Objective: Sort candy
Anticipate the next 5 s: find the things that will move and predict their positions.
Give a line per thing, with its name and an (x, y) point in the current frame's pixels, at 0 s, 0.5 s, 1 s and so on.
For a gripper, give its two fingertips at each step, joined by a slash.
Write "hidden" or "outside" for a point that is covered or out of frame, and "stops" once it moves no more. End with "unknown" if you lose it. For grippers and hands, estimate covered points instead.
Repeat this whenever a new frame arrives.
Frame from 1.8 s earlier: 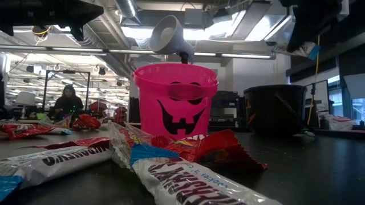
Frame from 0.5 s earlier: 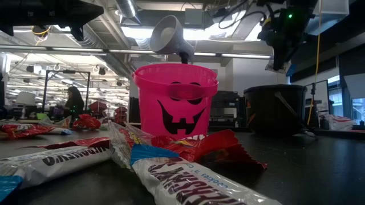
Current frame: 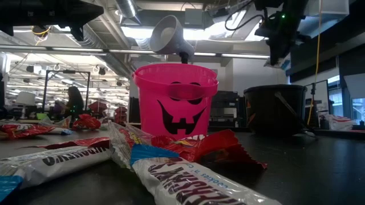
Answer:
red candy packet: hidden hidden hidden hidden hidden hidden hidden (348, 98) (340, 39) hidden hidden
right gripper: (272, 65)/(277, 63) (298, 60)/(304, 58) (329, 60)/(336, 57) (355, 71)/(363, 67) outside outside outside (327, 81)/(332, 79) (336, 36)/(341, 34) outside outside

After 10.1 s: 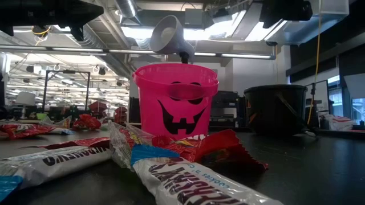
left gripper: (103, 9)/(103, 13) (103, 5)/(102, 8) outside outside (84, 46)/(85, 47) (89, 68)/(91, 69) (93, 78)/(92, 77) (90, 95)/(90, 94) (85, 114)/(88, 113) (84, 123)/(87, 121) (84, 126)/(87, 124)

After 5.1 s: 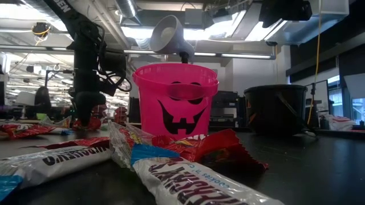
red candy packet: (87, 124) (88, 118) (109, 76) (124, 32) hidden hidden hidden hidden hidden hidden hidden
left gripper: (84, 126)/(87, 125) (86, 120)/(88, 119) (105, 77)/(108, 76) (121, 32)/(123, 34) outside outside outside outside outside outside outside
right gripper: (263, 27)/(266, 27) (263, 27)/(266, 27) (261, 26)/(264, 26) (254, 22)/(258, 22) (242, 17)/(245, 17) outside outside outside outside outside outside

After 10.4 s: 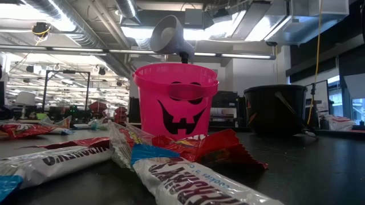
left gripper: outside outside outside outside outside outside outside outside outside (117, 57)/(122, 56) (109, 79)/(116, 79)

